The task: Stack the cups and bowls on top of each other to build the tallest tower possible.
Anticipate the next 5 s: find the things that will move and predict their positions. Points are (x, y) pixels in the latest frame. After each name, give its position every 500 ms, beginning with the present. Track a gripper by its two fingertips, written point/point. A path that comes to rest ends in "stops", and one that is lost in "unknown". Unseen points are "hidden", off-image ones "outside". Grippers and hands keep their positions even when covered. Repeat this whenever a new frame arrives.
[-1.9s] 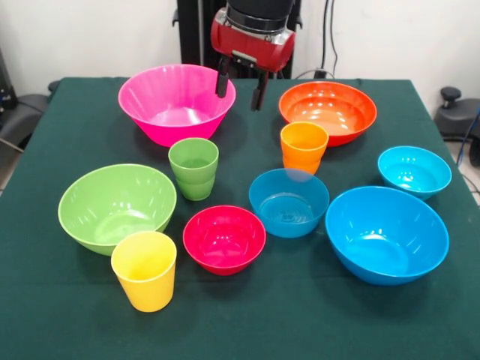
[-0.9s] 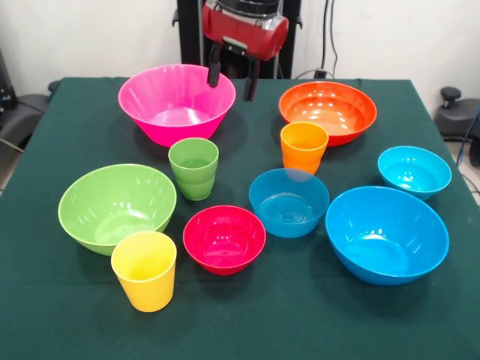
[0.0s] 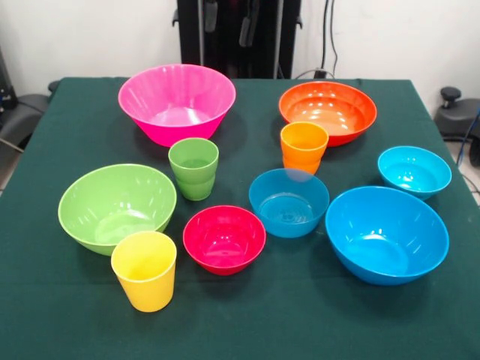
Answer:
gripper: (243, 43)/(216, 32) (243, 27)/(215, 16) (247, 10)/outside outside outside outside outside outside outside (231, 2)/outside (227, 35)/(201, 25)

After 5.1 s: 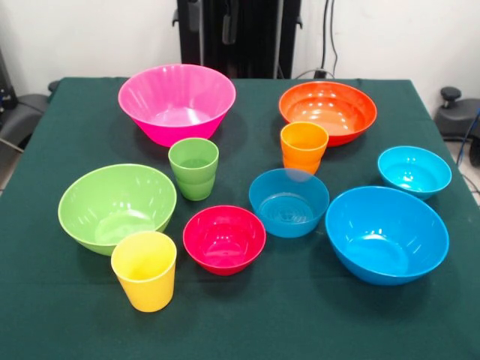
gripper: (226, 41)/(200, 31) (227, 55)/(202, 45) (234, 72)/(209, 62) (240, 84)/(215, 74) (252, 93)/(227, 83) (264, 101)/(237, 90) (273, 104)/(243, 92) (279, 107)/(249, 95) (246, 90)/(217, 78) (228, 95)/(200, 82) (204, 100)/(178, 87)

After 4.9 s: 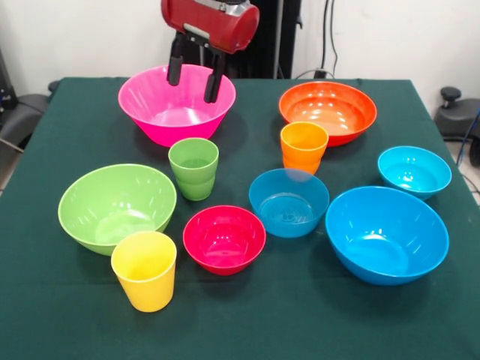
gripper: (210, 100)/(182, 87) (206, 101)/(180, 89) (208, 104)/(182, 92) (211, 100)/(186, 87) (213, 93)/(187, 80) (202, 94)/(174, 83) (224, 97)/(190, 92) (236, 101)/(201, 98) (231, 92)/(195, 89) (244, 73)/(205, 72) (253, 61)/(213, 59)

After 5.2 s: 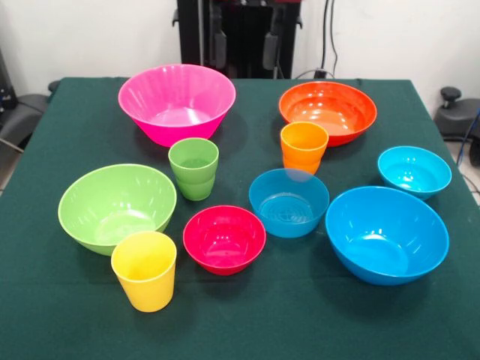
gripper: (268, 66)/(229, 65) (293, 99)/(256, 100) (292, 127)/(257, 127) (280, 132)/(248, 131) (271, 146)/(240, 144) (258, 152)/(227, 149) (237, 142)/(206, 138) (198, 121)/(166, 115) (189, 111)/(156, 104) (191, 111)/(159, 104) (202, 111)/(170, 105)

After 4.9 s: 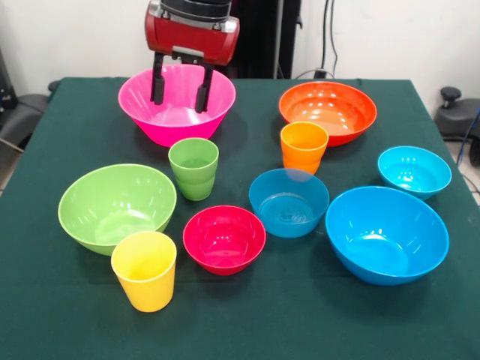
gripper: (200, 111)/(168, 105) (202, 110)/(170, 104) (203, 104)/(170, 98) (211, 104)/(179, 98) (217, 105)/(185, 99) (221, 108)/(189, 103) (236, 129)/(205, 126) (244, 149)/(214, 146) (234, 155)/(205, 152) (226, 159)/(196, 155) (226, 157)/(197, 153)

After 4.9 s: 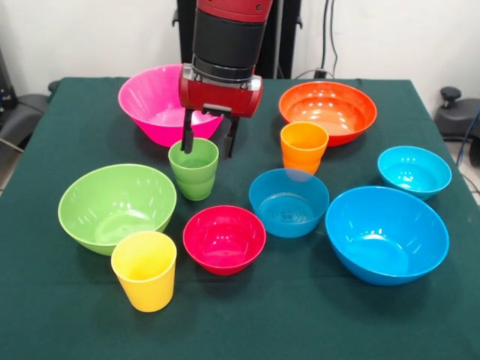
gripper: (226, 157)/(197, 153) (227, 154)/(197, 149) (221, 143)/(192, 138) (219, 138)/(189, 133) (219, 135)/(188, 129) (220, 134)/(189, 129) (221, 137)/(191, 131) (224, 146)/(195, 141) (226, 165)/(199, 161) (229, 171)/(203, 168) (228, 170)/(201, 166)

